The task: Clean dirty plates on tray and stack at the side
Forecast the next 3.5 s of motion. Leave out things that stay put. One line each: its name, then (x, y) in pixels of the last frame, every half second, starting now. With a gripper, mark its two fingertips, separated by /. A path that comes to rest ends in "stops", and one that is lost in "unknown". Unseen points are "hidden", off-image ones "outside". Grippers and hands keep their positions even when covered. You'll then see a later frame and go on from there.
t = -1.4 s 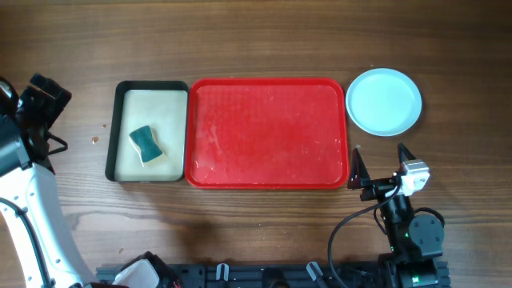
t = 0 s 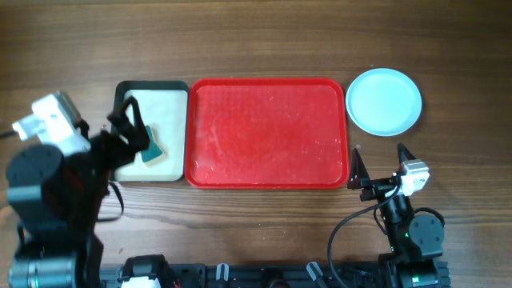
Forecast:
robot's left gripper: (89, 111)/(136, 91) (119, 167)/(163, 154) (115, 146)/(159, 140) (119, 139)/(162, 137) (138, 156)/(175, 148) stops

